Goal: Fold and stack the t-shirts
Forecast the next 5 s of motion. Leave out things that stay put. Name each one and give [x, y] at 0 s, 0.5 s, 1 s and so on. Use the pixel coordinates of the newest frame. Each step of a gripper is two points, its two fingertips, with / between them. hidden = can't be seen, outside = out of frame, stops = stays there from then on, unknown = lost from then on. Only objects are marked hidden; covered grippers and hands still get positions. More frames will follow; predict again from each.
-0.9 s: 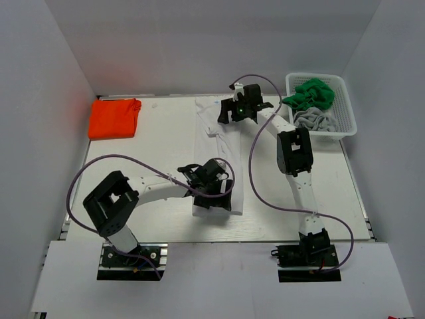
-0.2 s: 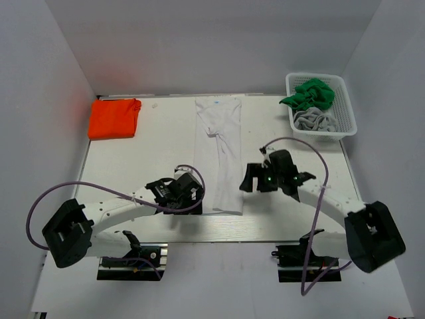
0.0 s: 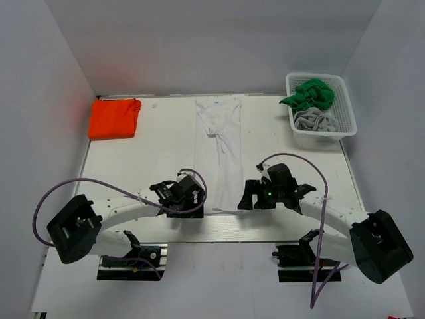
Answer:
white t-shirt: [218, 157] [218, 157] [218, 153] [218, 141] [218, 135] [218, 134] [218, 134] [218, 134] [221, 149] [222, 159] [222, 154]
robot's left gripper: [181, 215]/[201, 215] [200, 212]/[200, 212] [203, 196]/[203, 196] [199, 152]/[199, 152] [198, 135]/[198, 135] [185, 135]/[204, 130] [188, 166]/[204, 163] [199, 166]/[199, 166] [197, 174]/[197, 174] [198, 169]/[198, 169] [201, 135]/[201, 135]
robot's right gripper: [238, 207]/[253, 206] [237, 211]/[238, 211] [236, 191]/[236, 191] [234, 148]/[234, 148] [233, 133]/[233, 133] [227, 129]/[243, 131] [232, 162]/[248, 164] [237, 165]/[237, 165] [243, 168]/[243, 168] [248, 167]/[248, 167] [247, 145]/[247, 145]

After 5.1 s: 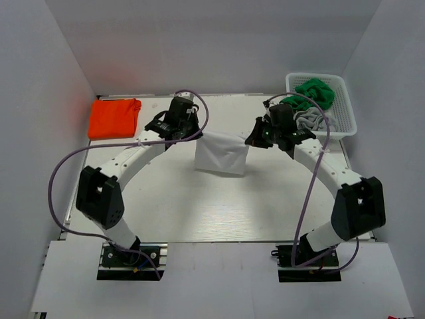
white t-shirt: [222, 153] [222, 147] [222, 145] [220, 144] [211, 141] [181, 129] [144, 114] [135, 107] [125, 104] [119, 111] [118, 112]
robot's left gripper: [201, 133]/[201, 133] [202, 126]/[202, 126] [187, 133]/[205, 130] [196, 146]/[206, 145] [201, 141]/[201, 141] [163, 121]/[163, 121] [132, 100]/[132, 100] [123, 89]/[123, 89] [110, 91]/[110, 91] [91, 107]/[109, 111] [93, 101]/[114, 97]
robot's right gripper: [247, 142]/[247, 142] [247, 131]/[247, 131] [237, 132]/[253, 135] [246, 134]/[264, 137] [253, 135]/[271, 137] [257, 135]/[276, 138] [255, 138]/[274, 141] [253, 132]/[271, 134] [250, 128]/[269, 131] [249, 124]/[267, 127] [253, 125]/[272, 127]

